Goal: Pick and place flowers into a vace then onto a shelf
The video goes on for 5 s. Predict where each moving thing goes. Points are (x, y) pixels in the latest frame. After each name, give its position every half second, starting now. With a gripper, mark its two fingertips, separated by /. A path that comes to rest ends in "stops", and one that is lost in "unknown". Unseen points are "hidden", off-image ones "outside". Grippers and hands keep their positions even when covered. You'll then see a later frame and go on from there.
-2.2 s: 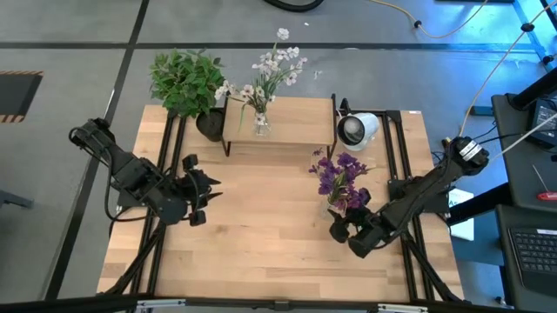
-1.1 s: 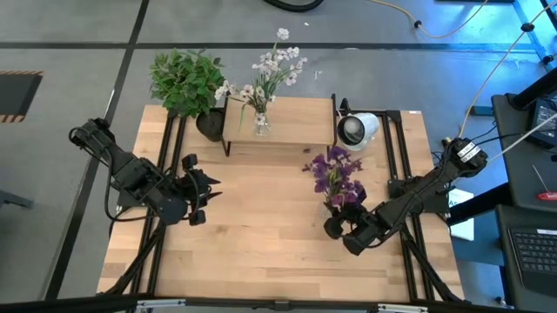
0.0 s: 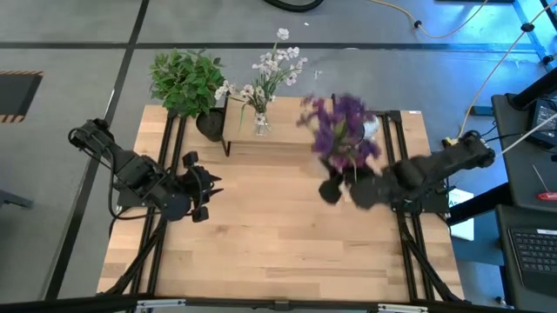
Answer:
glass vase with purple flowers: (339, 136) (318, 89) (311, 85) (314, 82) (311, 84) (307, 82) stops
robot's right gripper: (318, 159)/(323, 154) (316, 118)/(321, 113) (301, 116)/(304, 111) (302, 117)/(305, 112) (300, 118)/(304, 113) (298, 118)/(302, 113) (297, 119)/(301, 114) (296, 123)/(302, 115) (299, 117)/(307, 107) (297, 123)/(305, 111) (298, 122)/(310, 107)

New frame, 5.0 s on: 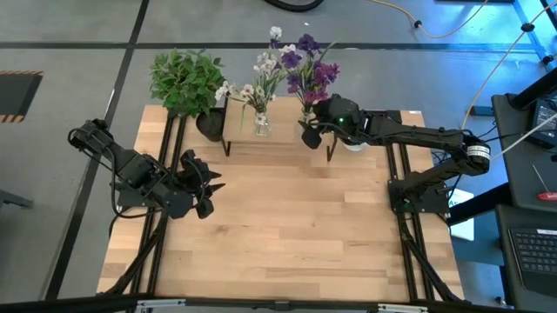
robot's left gripper: (222, 176)/(225, 184) (222, 176)/(225, 184) (221, 183)/(223, 191) (246, 168)/(246, 176) (229, 137)/(229, 144) (203, 140)/(204, 146) (200, 144)/(202, 149) (200, 143)/(202, 149) (211, 147)/(212, 150) (215, 150)/(215, 152) (215, 150)/(215, 150)
robot's right gripper: (298, 122)/(310, 107) (300, 122)/(312, 107) (314, 141)/(323, 127) (326, 157)/(331, 141) (331, 165)/(335, 147) (332, 169)/(337, 155) (330, 171)/(334, 158) (338, 164)/(338, 164) (340, 165)/(340, 165) (347, 169)/(347, 169) (349, 170)/(349, 170)

